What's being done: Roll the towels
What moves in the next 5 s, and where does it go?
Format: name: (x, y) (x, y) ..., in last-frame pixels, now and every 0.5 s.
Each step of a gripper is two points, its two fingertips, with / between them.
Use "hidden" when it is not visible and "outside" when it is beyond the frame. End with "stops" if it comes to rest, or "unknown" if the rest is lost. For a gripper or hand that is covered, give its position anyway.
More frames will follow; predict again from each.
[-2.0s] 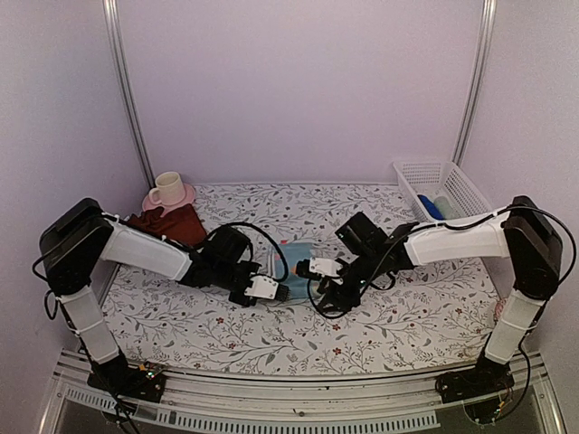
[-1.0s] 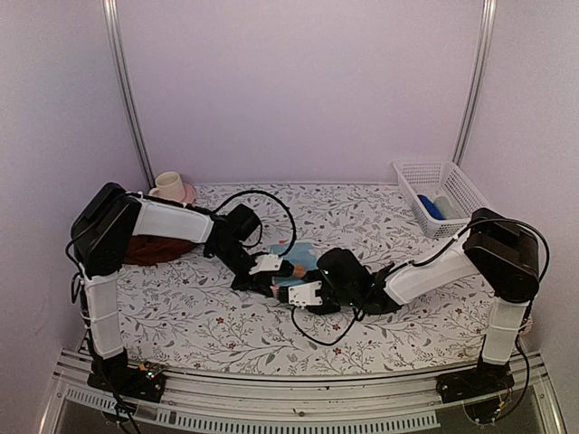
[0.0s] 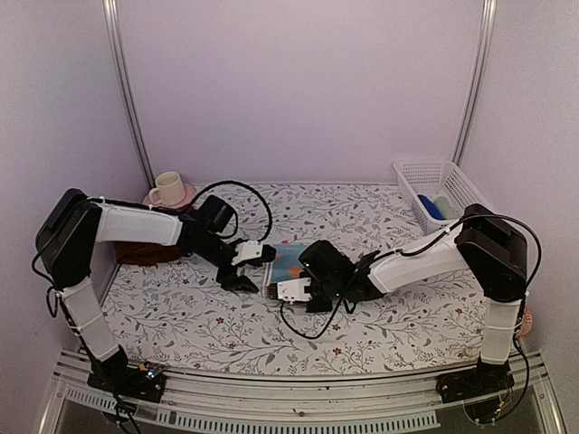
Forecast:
robot's left gripper: (260, 266)/(256, 290) (245, 267)/(245, 294) (247, 273)/(246, 298) (259, 282)/(256, 304) (265, 274)/(262, 293) (266, 284)/(265, 291) (268, 287)/(267, 290) (268, 290)/(267, 293) (264, 291)/(263, 295) (263, 291)/(262, 295) (260, 290)/(259, 297)
robot's right gripper: (297, 297)/(297, 292) (293, 298)/(293, 295) (295, 295)/(296, 292) (297, 293)/(298, 290) (298, 293)/(299, 290) (298, 292)/(299, 290) (300, 293)/(301, 288) (316, 292)/(319, 279) (308, 305)/(309, 284) (298, 300)/(298, 278) (294, 292)/(294, 285)

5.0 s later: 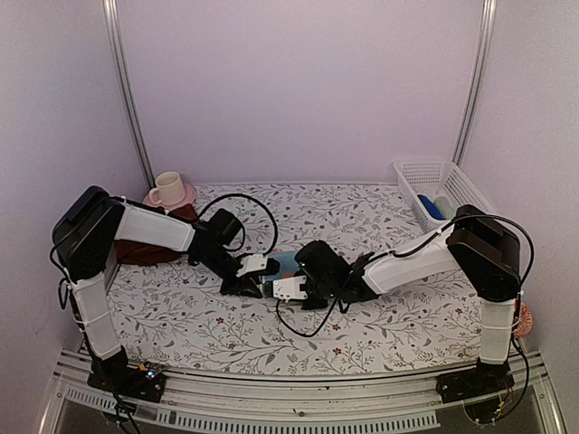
robot's left gripper: (261, 290)/(260, 296) (253, 274)/(252, 296) (238, 258)/(241, 287) (240, 263)/(241, 295) (250, 278)/(249, 306) (259, 283)/(257, 306) (260, 285)/(259, 296) (262, 287)/(262, 288) (269, 287)/(269, 288) (274, 284)/(274, 285) (273, 283)/(273, 284)
robot's right gripper: (294, 292)/(294, 284) (290, 294)/(290, 289) (290, 295)/(290, 291) (288, 295)/(288, 290) (289, 294)/(289, 290) (289, 296)/(289, 292) (289, 297)/(289, 293) (290, 298)/(290, 291) (312, 281)/(315, 266) (323, 284)/(328, 267) (307, 293)/(308, 268)

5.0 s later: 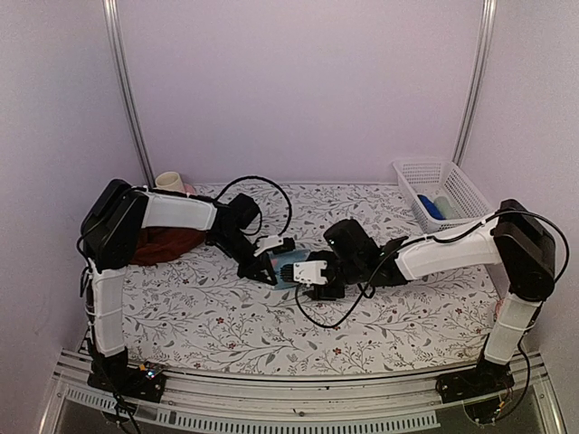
light blue dotted towel: (295, 270) (291, 274) (287, 277) (282, 280) (280, 279) (280, 280) (280, 280) (280, 280) (280, 280) (292, 276) (302, 266)
robot's left gripper: (273, 283)/(273, 284) (271, 282)/(271, 282) (261, 276)/(262, 283) (249, 256)/(250, 273) (243, 267)/(242, 290) (252, 283)/(251, 307) (259, 289)/(257, 311) (263, 284)/(262, 303) (262, 289)/(262, 291) (275, 287)/(275, 290) (289, 276)/(290, 279)
robot's right gripper: (305, 292)/(305, 267) (298, 282)/(297, 265) (295, 279)/(295, 273) (288, 287)/(287, 281) (284, 289)/(284, 284) (284, 293)/(284, 287) (285, 294)/(284, 288) (285, 294)/(284, 288) (285, 295)/(284, 287) (312, 280)/(322, 254) (343, 247)/(374, 233)

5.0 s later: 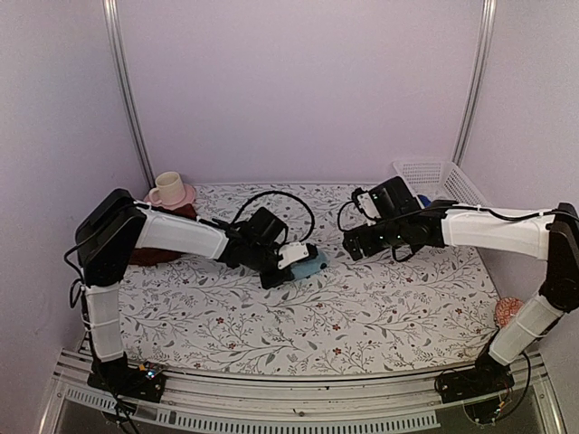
light blue dotted towel: (303, 265) (308, 260) (308, 259) (308, 259) (305, 259) (302, 258) (296, 259) (290, 261) stops
robot's left gripper: (290, 275)/(291, 278) (297, 271)/(299, 272) (301, 270)/(302, 271) (304, 270)/(305, 270) (305, 270)/(307, 270) (304, 269)/(306, 268) (296, 270)/(298, 269) (288, 273)/(289, 271) (285, 273)/(286, 271) stops
robot's right gripper: (344, 245)/(375, 233) (324, 251)/(353, 247) (317, 259)/(341, 271) (306, 257)/(323, 273) (299, 253)/(313, 267) (294, 252)/(306, 265) (288, 255)/(300, 267) (283, 257)/(294, 268) (279, 256)/(290, 268) (275, 258)/(284, 268) (278, 264)/(281, 267)

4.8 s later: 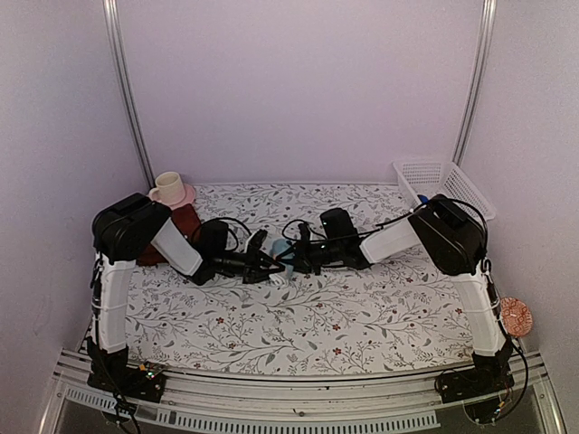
light blue dotted towel: (282, 260) (296, 257) (372, 183) (451, 182) (442, 205) (425, 205) (402, 191) (425, 198) (424, 196) (428, 203) (434, 209)
white plastic basket: (443, 199) (443, 199) (443, 199) (443, 199) (443, 199) (440, 202) (426, 204) stops
dark blue rolled towel: (431, 209) (431, 209) (431, 209) (431, 209) (431, 209) hidden (402, 208) stops
pale green rolled towel: hidden hidden (446, 209) (446, 209) (446, 209) (439, 212) (422, 214) stops
robot's left gripper: (282, 272)/(283, 270) (278, 260)/(284, 254) (237, 227)/(249, 226) (217, 243)/(228, 242) (215, 244)/(227, 245) (215, 244)/(228, 245) (215, 244)/(227, 245) (216, 244)/(227, 244) stops
robot's right gripper: (277, 263)/(279, 266) (294, 255)/(298, 258) (370, 180)/(375, 182) (451, 171)/(457, 172) (436, 195)/(442, 195) (413, 202)/(418, 201) (394, 187)/(400, 187) (424, 194)/(428, 197) (421, 188)/(424, 191) (427, 202)/(429, 207) (431, 207)/(433, 211)

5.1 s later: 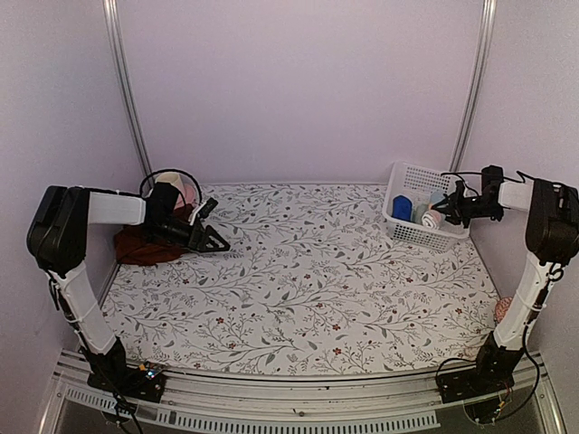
light blue dotted towel: (435, 210) (440, 216) (444, 221) stops
robot's right gripper: (432, 209)/(435, 213) (437, 217)/(440, 221) (440, 223)/(444, 226) (439, 225)/(446, 229) (433, 219)/(447, 223) (435, 222)/(454, 226) (434, 207)/(456, 210) (418, 201)/(440, 204) (412, 217)/(433, 221) (405, 218)/(423, 224) (401, 211)/(419, 217)

